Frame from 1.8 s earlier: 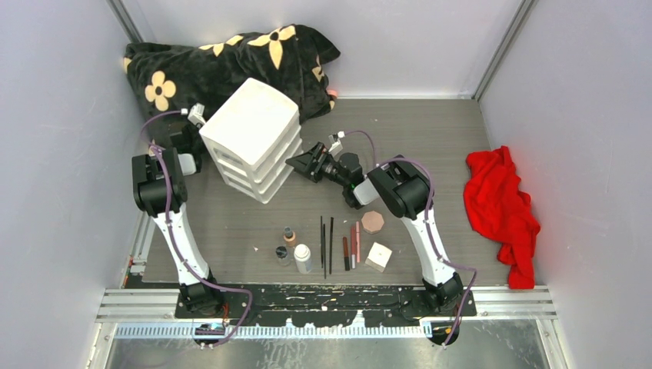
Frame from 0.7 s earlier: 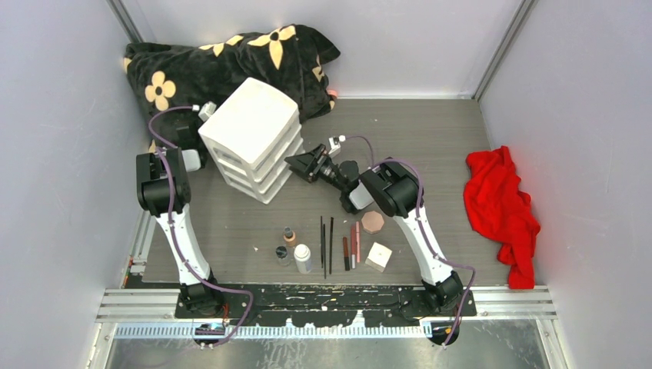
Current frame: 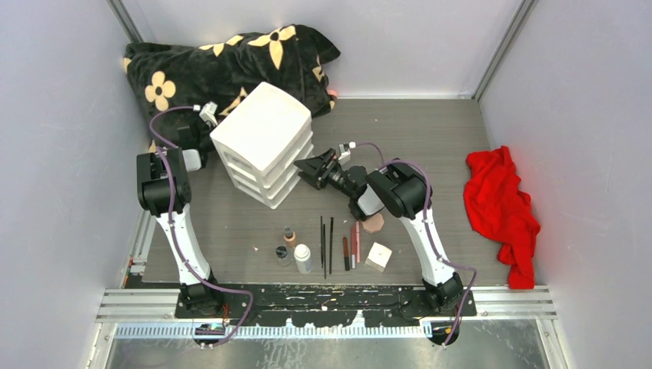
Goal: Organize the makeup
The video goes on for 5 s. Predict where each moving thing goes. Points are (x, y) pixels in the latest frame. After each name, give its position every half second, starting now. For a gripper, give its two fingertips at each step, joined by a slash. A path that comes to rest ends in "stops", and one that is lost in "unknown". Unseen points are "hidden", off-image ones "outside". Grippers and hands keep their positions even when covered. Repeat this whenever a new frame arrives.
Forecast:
clear plastic drawer: (271, 167) (269, 166) (267, 165) (265, 163) (264, 164) (264, 164) (264, 164) (265, 164) (271, 165) (287, 167) (296, 168)
robot's left gripper: (250, 137)/(250, 137) (253, 139)/(254, 138) (253, 138)/(253, 138) (240, 131)/(240, 131) (213, 95)/(214, 95) (243, 76)/(243, 76) (263, 105)/(263, 105) (265, 111)/(266, 111) stops
robot's right gripper: (295, 163)/(299, 173) (296, 164)/(300, 173) (290, 158)/(293, 166) (290, 157)/(292, 164) (290, 156)/(292, 164) (290, 155)/(291, 163) (291, 155)/(292, 163) (293, 153)/(294, 163) (299, 154)/(300, 164) (315, 155)/(317, 166) (324, 157)/(325, 168)

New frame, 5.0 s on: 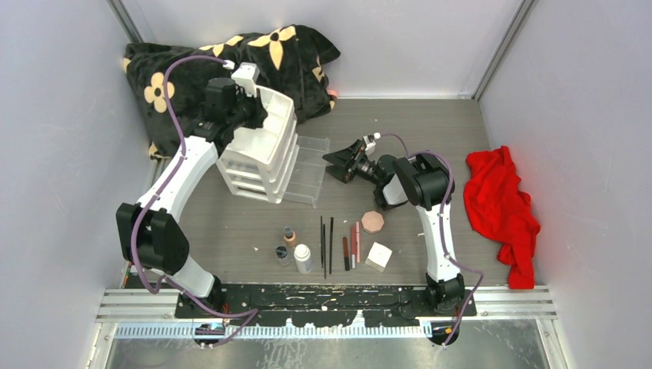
robot's left gripper: (263, 113)/(265, 113) (259, 114)/(266, 115) (257, 115)/(265, 117) (249, 102)/(260, 103) (225, 103)/(242, 104) (202, 109)/(236, 109) (196, 127)/(230, 125) (201, 134)/(234, 133) (203, 137)/(236, 135) stops
robot's right gripper: (324, 157)/(325, 168) (323, 160)/(326, 170) (324, 162)/(332, 173) (334, 167)/(350, 175) (350, 170)/(375, 169) (359, 181)/(389, 172) (359, 221)/(369, 217) (343, 245)/(350, 242) (339, 248)/(347, 244) stops

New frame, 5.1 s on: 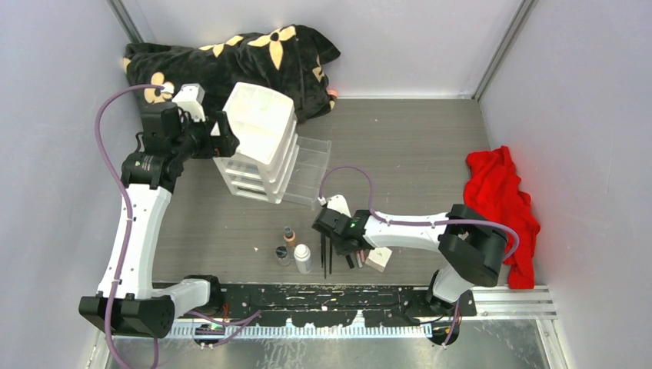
red lip gloss with black cap: (345, 253) (334, 227) (322, 200) (316, 183) stops
red lip gloss with silver cap: (354, 247) (354, 247) (354, 247) (354, 247) (354, 247) (354, 247) (354, 247) (354, 247) (354, 247) (350, 248) (339, 225)
robot's right gripper: (344, 246)/(346, 246) (319, 175)/(322, 175) (302, 167)/(306, 166) (320, 177)/(336, 173) (344, 236)/(358, 230) (348, 245)/(359, 240) (349, 245)/(360, 240) (347, 246)/(358, 241) (344, 243)/(355, 238) (343, 246)/(351, 243) (346, 235)/(348, 234)

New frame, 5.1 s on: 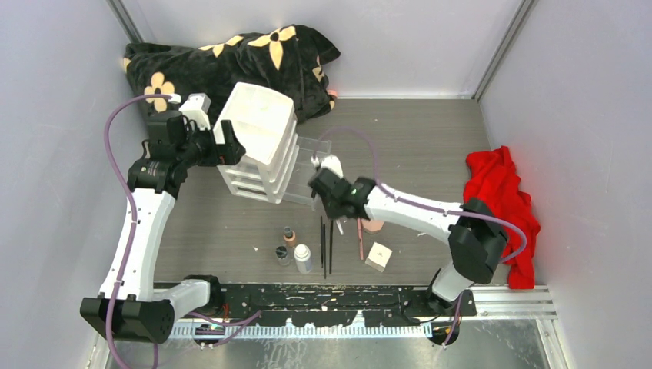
red lip gloss with silver cap: (335, 215) (315, 190) (304, 175) stops
pink lip pencil: (360, 240) (360, 240) (360, 240) (360, 240) (360, 240) (360, 240) (358, 241) (346, 230) (322, 175) (317, 173) (313, 176)
robot's right gripper: (334, 208)/(336, 208) (304, 158)/(307, 157) (309, 170)/(322, 167) (358, 214)/(361, 214) (351, 235)/(361, 231) (357, 245)/(368, 242) (355, 247)/(364, 244) (350, 237)/(351, 237) (316, 163)/(317, 163) (308, 172)/(320, 169) (331, 173)/(331, 173)

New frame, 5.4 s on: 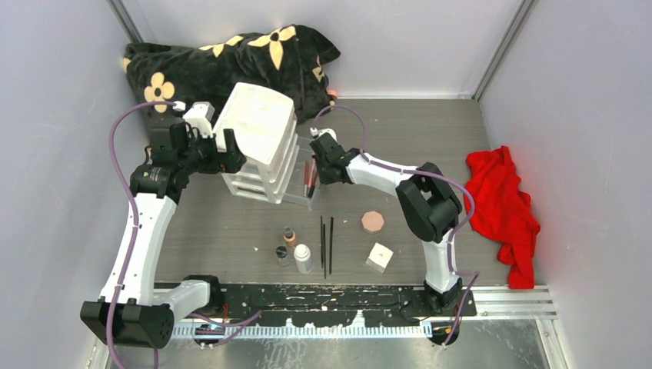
clear plastic drawer: (293, 169) (267, 165) (262, 164) stops
red lip gloss with black cap: (313, 183) (286, 178) hidden hidden hidden hidden hidden hidden hidden hidden hidden
red lip gloss with silver cap: (307, 178) (283, 174) hidden hidden hidden hidden hidden hidden hidden hidden hidden
pink lip pencil: (311, 177) (286, 173) hidden hidden hidden hidden hidden hidden hidden hidden hidden
robot's right gripper: (325, 179)/(326, 179) (298, 164)/(298, 164) (290, 167)/(290, 167) (308, 169)/(317, 165) (295, 145)/(300, 146) (294, 140)/(293, 141) (288, 145)/(288, 147) (284, 145)/(284, 148) (283, 145)/(283, 148) stops

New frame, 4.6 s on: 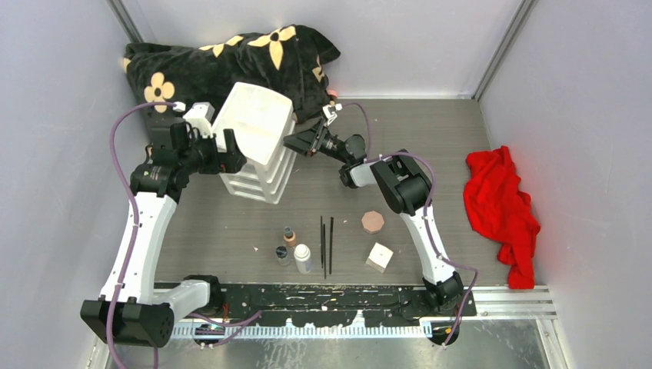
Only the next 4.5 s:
clear plastic drawer: (256, 140) (256, 140) (256, 140) (255, 140) (255, 141) (255, 141) (261, 141) (269, 143) (276, 144) (277, 144)
robot's left gripper: (215, 158)/(245, 158) (214, 150)/(243, 150) (230, 130)/(230, 130) (236, 140)/(236, 140) stops
robot's right gripper: (282, 139)/(281, 143) (283, 140)/(281, 144) (284, 141)/(282, 146) (286, 140)/(284, 145) (285, 141)/(284, 145) (279, 143)/(277, 148) (286, 144)/(284, 149) (298, 144)/(297, 149) (304, 143)/(302, 149) (308, 148)/(307, 158)

